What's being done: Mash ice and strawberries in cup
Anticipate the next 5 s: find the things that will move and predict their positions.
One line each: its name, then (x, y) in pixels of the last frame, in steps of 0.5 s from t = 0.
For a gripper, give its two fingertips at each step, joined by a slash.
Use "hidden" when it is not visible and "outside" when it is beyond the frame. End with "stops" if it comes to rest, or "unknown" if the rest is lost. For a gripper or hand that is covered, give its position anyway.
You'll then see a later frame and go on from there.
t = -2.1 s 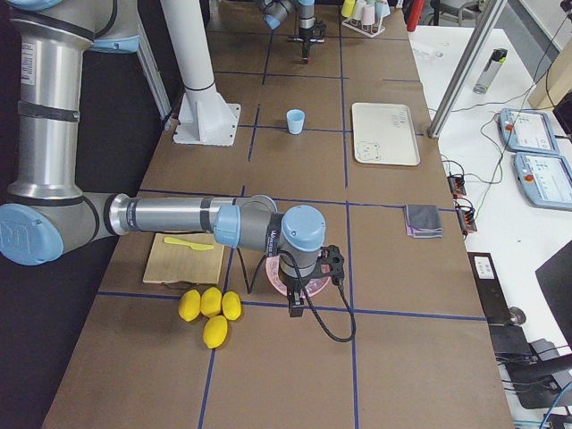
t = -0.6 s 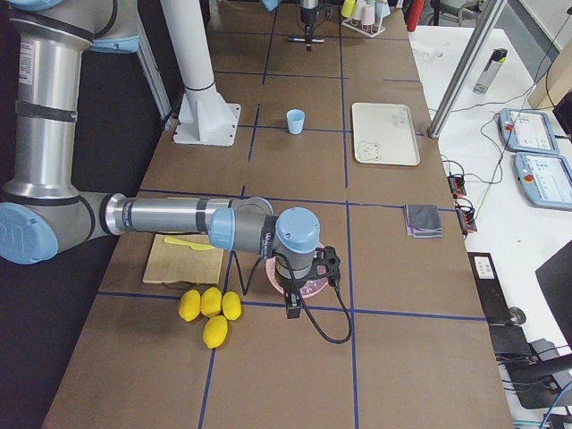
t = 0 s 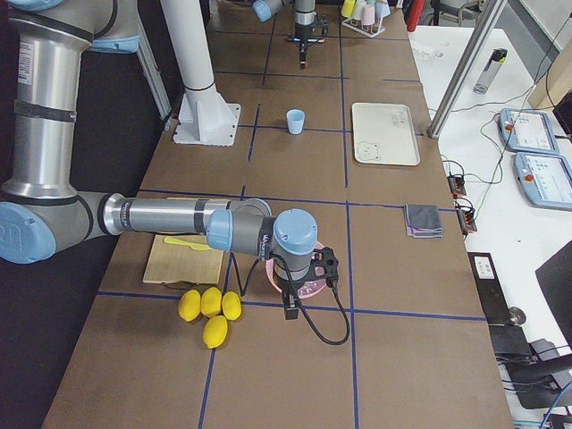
red strawberry: (302, 66) (298, 83) (295, 96) (292, 103) hidden hidden hidden hidden hidden hidden hidden
robot's left gripper: (304, 68)/(304, 72) (296, 83)/(295, 86) (298, 96)/(298, 100) (293, 103)/(294, 107) (293, 104)/(293, 108) (293, 100)/(294, 109) (295, 94)/(296, 105) (311, 68)/(309, 78) (329, 29)/(324, 38) (327, 9)/(322, 16) (321, 9)/(319, 16)

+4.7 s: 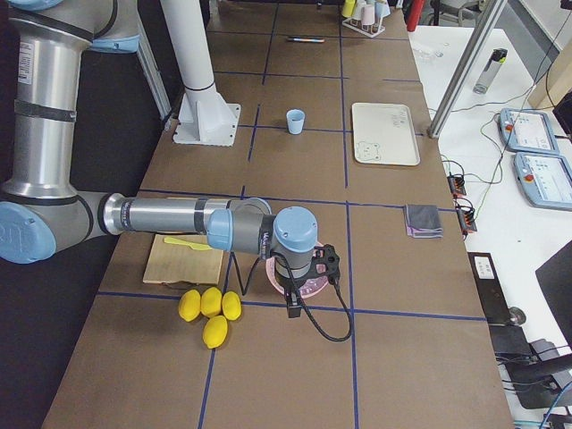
metal muddler with black tip: (306, 39) (306, 39) (306, 39) (306, 39) (306, 39) (306, 39) (314, 37) (323, 36) (331, 40) (337, 45) (326, 59)
robot's left gripper: (323, 8)/(319, 15) (322, 14)/(321, 21) (321, 31)/(321, 39) (318, 40)/(317, 47) (316, 42)/(315, 50) (316, 47)/(316, 50) (323, 45)/(322, 47) (337, 38)/(335, 40) (347, 30)/(343, 31) (347, 46)/(341, 48) (329, 60)/(323, 62)

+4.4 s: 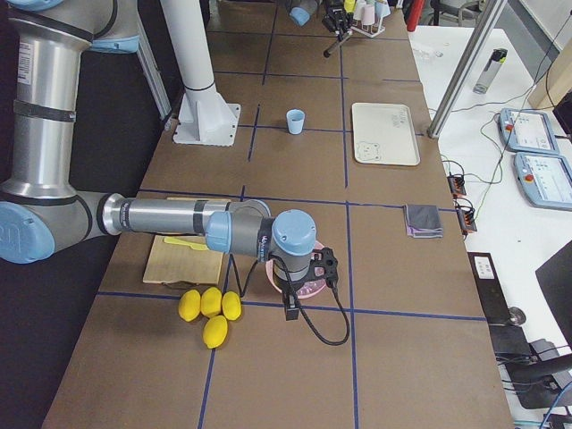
metal muddler with black tip: (338, 44) (327, 58) (316, 71) (304, 85) (301, 92) (299, 98) (298, 101) (298, 99) (300, 95) (303, 89) (307, 83)
robot's left gripper: (348, 44)/(342, 45) (332, 59)/(325, 61) (317, 70)/(310, 71) (311, 77)/(304, 78) (305, 83)/(298, 83) (303, 87)/(297, 88) (304, 93)/(298, 95) (304, 91)/(298, 92) (306, 80)/(300, 81) (311, 78)/(305, 79) (318, 76)/(312, 78)

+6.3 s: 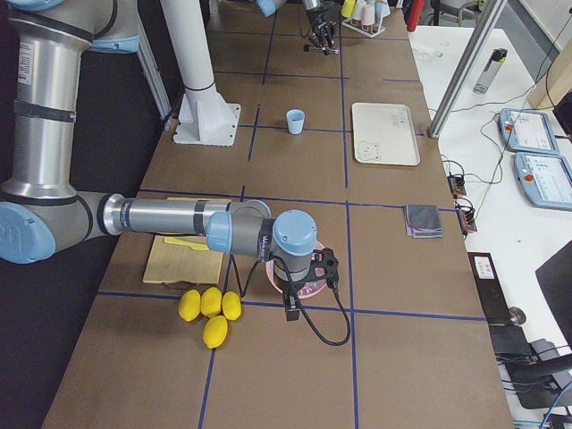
metal muddler with black tip: (321, 49) (322, 28) (323, 7) (321, 5) (317, 10) (314, 17) (311, 26) (308, 35) stops
robot's left gripper: (333, 56)/(328, 59) (337, 28)/(334, 31) (334, 10)/(333, 14) (324, 11)/(324, 14) (325, 18)/(325, 21) (325, 26)/(325, 28) (320, 38)/(319, 40) (319, 42)/(318, 45) (319, 44)/(318, 46) (319, 43)/(318, 47) (320, 39)/(318, 48)

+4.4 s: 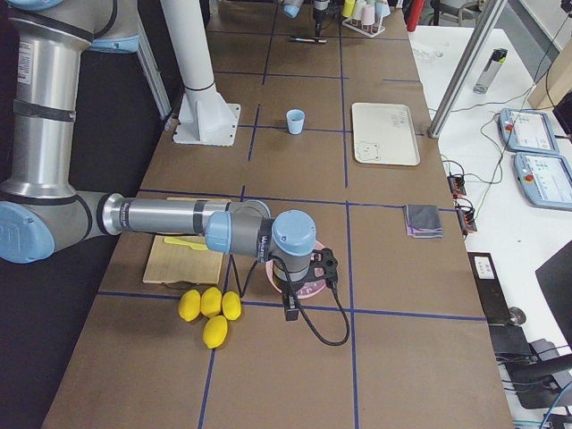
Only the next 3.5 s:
robot's left gripper: (318, 44)/(318, 47) (320, 39)/(318, 48) (323, 33)/(320, 40) (325, 10)/(321, 17) outside outside outside outside

